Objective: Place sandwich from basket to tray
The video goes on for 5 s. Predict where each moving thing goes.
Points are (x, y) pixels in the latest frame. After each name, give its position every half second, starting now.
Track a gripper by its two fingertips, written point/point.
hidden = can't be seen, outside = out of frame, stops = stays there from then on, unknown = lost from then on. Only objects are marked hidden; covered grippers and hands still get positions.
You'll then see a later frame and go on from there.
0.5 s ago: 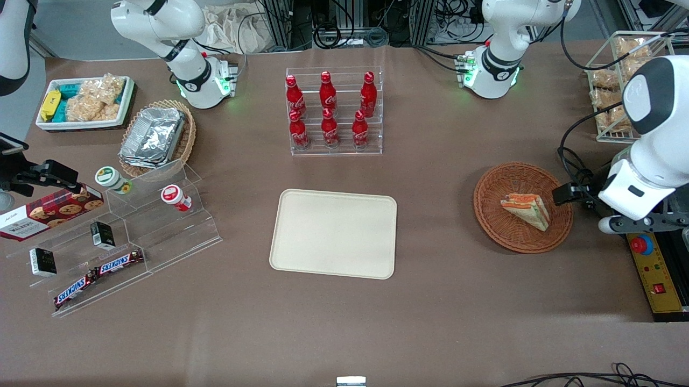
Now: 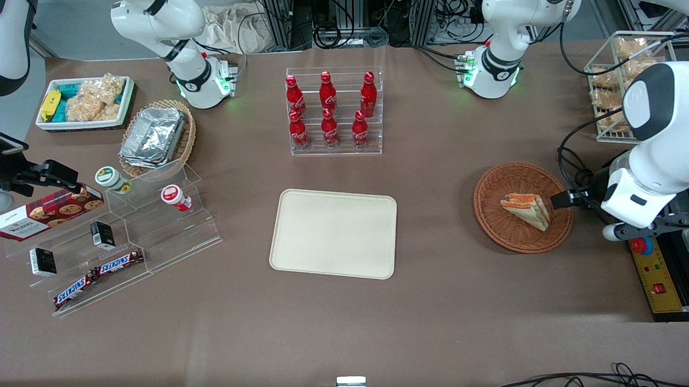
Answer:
gripper: (557, 212)/(595, 205) (544, 217)/(566, 192) (525, 217)/(538, 193) (530, 216)/(542, 191) (533, 221)/(540, 207) (548, 217)/(552, 211) (520, 210)/(527, 206) (419, 228)/(426, 229) (377, 229)/(383, 230) (375, 233)/(382, 233) (364, 239)/(392, 240)

